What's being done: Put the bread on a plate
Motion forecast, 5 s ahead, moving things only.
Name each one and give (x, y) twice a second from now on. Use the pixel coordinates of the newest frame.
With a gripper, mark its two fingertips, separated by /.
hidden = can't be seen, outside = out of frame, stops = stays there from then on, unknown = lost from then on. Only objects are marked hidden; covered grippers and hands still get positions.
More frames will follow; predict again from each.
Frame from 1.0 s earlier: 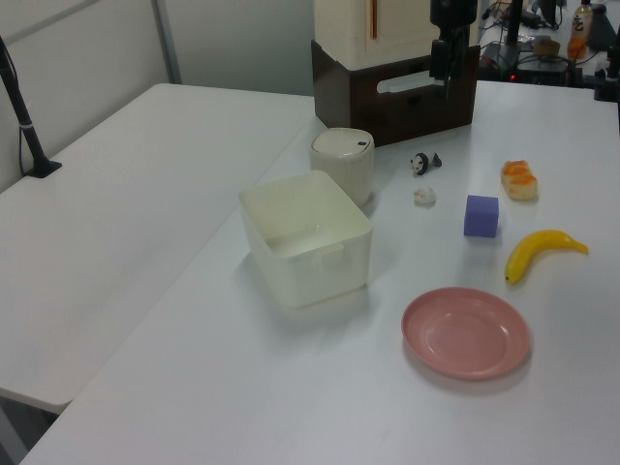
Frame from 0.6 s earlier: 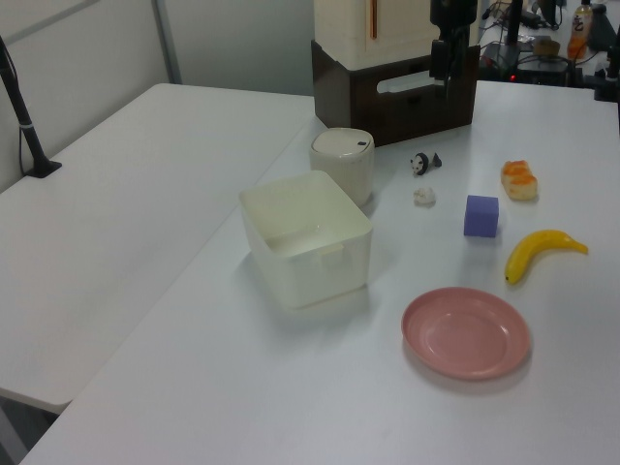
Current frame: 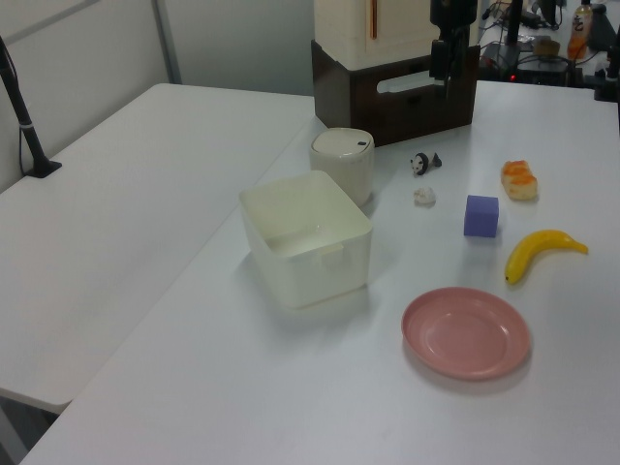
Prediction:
bread with orange top: (519, 180) (519, 180) (519, 180) (519, 180) (519, 180) (519, 180) (519, 180) (519, 180) (512, 174) (475, 152) (435, 156)
gripper: (455, 78)/(441, 98) (458, 74)/(443, 93) (480, 52)/(460, 68) (542, 39)/(516, 53) (574, 84)/(542, 94) (564, 134)/(528, 141) (534, 167)/(498, 172) (531, 175)/(499, 180) (521, 175)/(502, 178) (484, 143)/(465, 147) (437, 152)/(421, 160)

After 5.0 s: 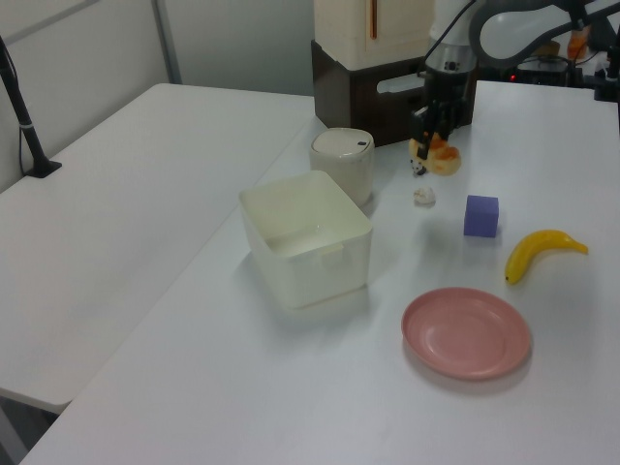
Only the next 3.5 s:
bread with orange top: (435, 154) (435, 183) (454, 241) (463, 296) (457, 334) (455, 344) stops
gripper: (439, 151)/(422, 158) (430, 172)/(420, 185) (446, 231)/(444, 250) (456, 287)/(459, 312) (448, 285)/(452, 325) (421, 208)/(414, 241) (446, 112)/(434, 137) (465, 81)/(451, 103)

